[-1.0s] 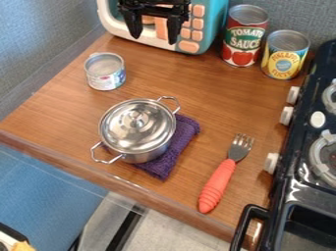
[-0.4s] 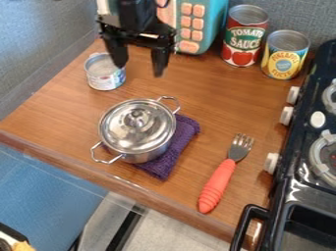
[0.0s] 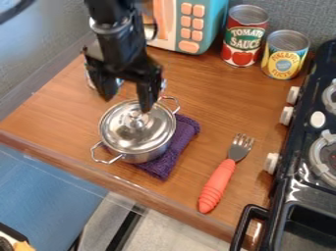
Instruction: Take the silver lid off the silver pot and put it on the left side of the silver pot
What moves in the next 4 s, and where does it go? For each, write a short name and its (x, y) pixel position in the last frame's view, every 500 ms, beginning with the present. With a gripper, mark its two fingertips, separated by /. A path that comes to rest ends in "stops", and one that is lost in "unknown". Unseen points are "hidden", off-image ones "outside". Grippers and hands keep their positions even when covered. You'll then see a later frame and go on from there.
silver lid: (137, 125) (137, 125) (137, 125) (137, 89) (108, 73) (67, 85) (58, 104) (61, 114) (61, 115)
black robot gripper: (108, 100)/(145, 112) (118, 113)/(143, 121) (129, 127)/(140, 130) (127, 89)/(141, 92) (100, 71)/(112, 71) (60, 83)/(73, 85) (46, 101)/(62, 103) (38, 100)/(62, 100) (22, 78)/(59, 80)

